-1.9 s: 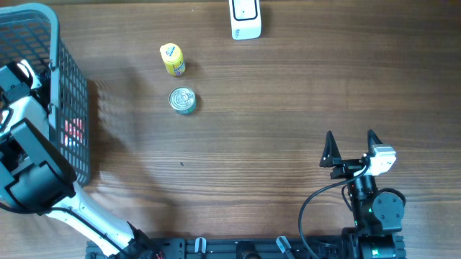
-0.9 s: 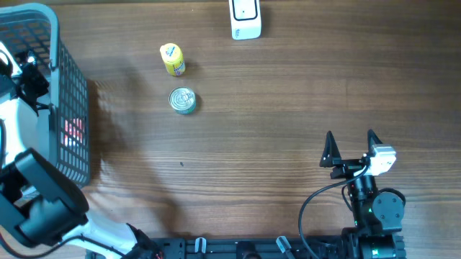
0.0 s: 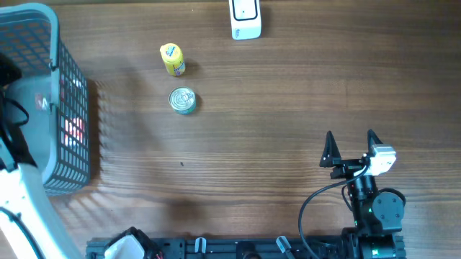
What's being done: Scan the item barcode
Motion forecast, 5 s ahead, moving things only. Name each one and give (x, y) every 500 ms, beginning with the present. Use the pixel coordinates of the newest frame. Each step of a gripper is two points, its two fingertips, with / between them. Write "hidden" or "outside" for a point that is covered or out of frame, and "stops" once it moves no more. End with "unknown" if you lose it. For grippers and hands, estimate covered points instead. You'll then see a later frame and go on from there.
black and red foil packet: (53, 96) (51, 109) (49, 119) stops
robot's left gripper: outside outside/(9, 31) outside/(16, 65) (27, 113)/(62, 104) (32, 115)/(68, 112) (19, 98)/(57, 103) (25, 116)/(59, 117) (31, 121)/(59, 123) (40, 125)/(57, 125) (33, 129)/(64, 121) (32, 125)/(63, 117)

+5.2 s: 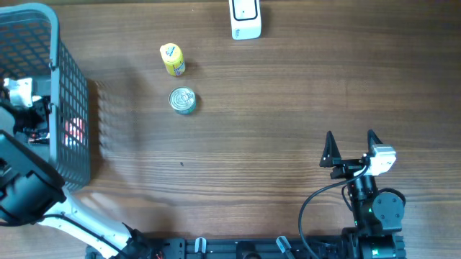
black and red foil packet: (48, 119) (48, 121) (47, 120) (44, 119) (43, 116) (42, 108) (27, 86) (17, 53) (34, 22) (120, 11) (188, 45)
robot's left gripper: (32, 119)/(65, 114) (38, 116)/(71, 111) (38, 124)/(65, 120) (41, 123)/(56, 121) (43, 120)/(50, 119) (42, 118)/(49, 117) (24, 96)/(33, 95) outside/(7, 71) (27, 35)/(39, 36) (110, 18)/(121, 22) (182, 46)/(190, 51)

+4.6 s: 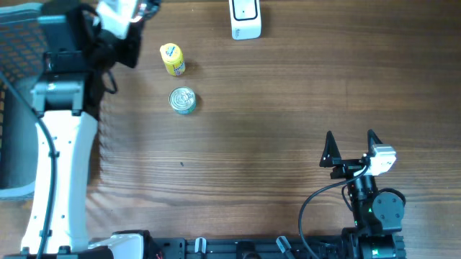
black and red foil packet: (145, 11) (203, 57) (242, 95) (242, 116) (244, 120) stops
robot's left gripper: (132, 19)/(142, 24) (198, 57)/(205, 62) (238, 96)/(244, 100) (237, 115)/(244, 120) (238, 117)/(255, 129) (221, 87)/(247, 104) (0, 32)/outside outside (43, 147)/(41, 111) (77, 154)/(75, 123) (76, 147)/(74, 129)

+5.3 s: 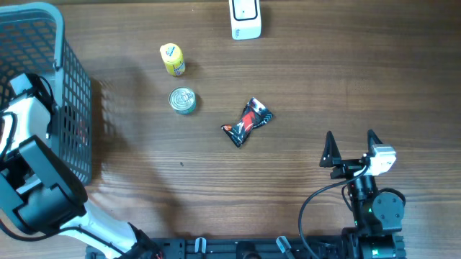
small red and white pack: (76, 132) (59, 111) (77, 77) (140, 44) (212, 75) (221, 104) (223, 113) (223, 120) (232, 118) (241, 112) (243, 108)
robot's left gripper: (75, 145)/(74, 128) (57, 128)/(54, 107) outside (55, 15)/outside (203, 75)/(225, 71) (210, 98)/(229, 97) (211, 106)/(230, 103) (212, 122)/(227, 113) (234, 119)/(243, 104) (242, 115)/(249, 97) (243, 113)/(250, 94)

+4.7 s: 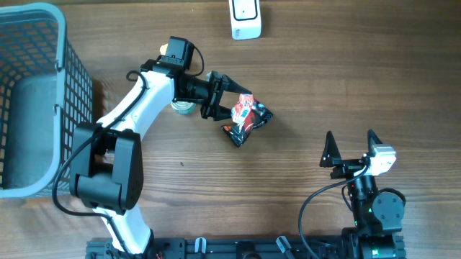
small red and white pack: (243, 109) (243, 107) (242, 105) (243, 83) hidden (236, 19) (239, 19) (241, 17) (243, 4) (238, 6) (240, 8)
robot's left gripper: (243, 113)/(250, 95) (243, 112)/(250, 94) (240, 110)/(247, 94) (233, 91)/(248, 77) (224, 49)/(239, 41) (220, 24)/(239, 15) (224, 16)/(244, 10) (228, 11)/(247, 6) outside outside (228, 0)/outside

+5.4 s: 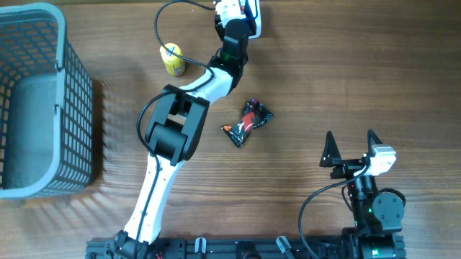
small red and white pack: (241, 10) hidden hidden hidden (279, 68) (285, 75) (283, 78) (284, 82) (287, 86) (290, 90) (290, 91)
robot's left gripper: (229, 4)/(247, 0) (230, 4)/(248, 1) (246, 4)/(263, 4) (244, 21)/(261, 21) (276, 61)/(295, 61) (273, 64)/(291, 60) (271, 72)/(288, 63) (273, 80)/(286, 69) (278, 85)/(291, 74) (279, 89)/(293, 77) (281, 91)/(294, 79)
robot's right gripper: (330, 132)/(368, 130) (330, 132)/(368, 130) (330, 132)/(368, 130) (330, 132)/(368, 130) (329, 132)/(365, 131) (298, 149)/(316, 146) (288, 165)/(293, 161) (308, 133)/(312, 141) (303, 112)/(304, 119) (289, 107)/(290, 108) (287, 108)/(290, 107)

